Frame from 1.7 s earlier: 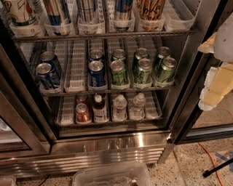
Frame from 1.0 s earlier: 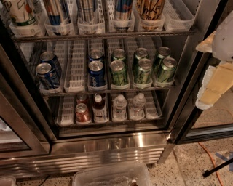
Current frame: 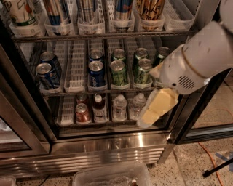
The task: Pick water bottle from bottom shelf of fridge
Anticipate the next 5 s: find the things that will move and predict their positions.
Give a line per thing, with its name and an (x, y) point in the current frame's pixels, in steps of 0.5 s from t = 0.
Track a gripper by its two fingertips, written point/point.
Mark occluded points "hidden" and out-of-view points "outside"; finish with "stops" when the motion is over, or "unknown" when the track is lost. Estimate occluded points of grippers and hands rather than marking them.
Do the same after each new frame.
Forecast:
robot gripper: (141, 125)/(150, 72) (126, 137)/(140, 85) (110, 150)/(130, 98) (110, 149)/(130, 98) (113, 146)/(137, 98) (119, 144)/(147, 98) (126, 142)/(151, 98) (130, 141)/(153, 98) (130, 141)/(152, 99) (130, 141)/(152, 100) (127, 134)/(153, 96)

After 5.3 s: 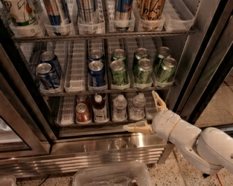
robot gripper: (123, 128)/(153, 92) (117, 122)/(149, 89) (115, 125)/(146, 92) (112, 124)/(145, 96) (111, 127)/(146, 102) (110, 132)/(146, 110) (112, 136)/(149, 116) (115, 138)/(151, 119) (118, 139)/(153, 122) (118, 139)/(152, 123) (117, 137)/(151, 121)

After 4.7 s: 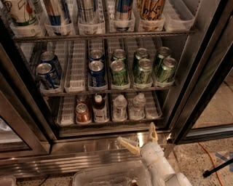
robot gripper: (118, 139)/(152, 123) (117, 137)/(151, 121) (117, 134)/(150, 119) (121, 130)/(147, 118) (125, 126)/(145, 118) (127, 123)/(144, 117) (124, 124)/(146, 117) (124, 124)/(148, 116) (125, 120)/(148, 113) (126, 116)/(147, 109) (126, 112)/(147, 106)

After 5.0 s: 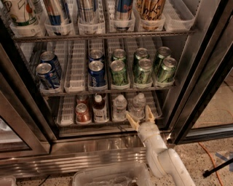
clear plastic water bottle: (138, 106) (138, 106) (138, 106) (138, 106) (138, 106) (138, 106) (139, 106) (139, 105) (140, 106) (140, 110) (140, 113)
robot gripper: (126, 112)/(147, 106) (127, 109)/(148, 104) (126, 106)/(148, 102) (126, 105)/(148, 101) (127, 104)/(147, 101) (129, 104)/(147, 102) (130, 103)/(148, 102) (131, 101)/(149, 101) (131, 102)/(150, 102) (131, 106)/(150, 106) (131, 112)/(150, 109)

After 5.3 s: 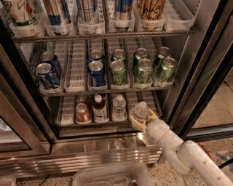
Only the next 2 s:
clear plastic water bottle: (141, 116) (141, 116) (141, 117) (143, 118) (145, 118)
robot gripper: (131, 116)/(150, 110) (131, 119)/(150, 108) (132, 121)/(149, 108) (133, 123)/(150, 107) (134, 124)/(152, 107)

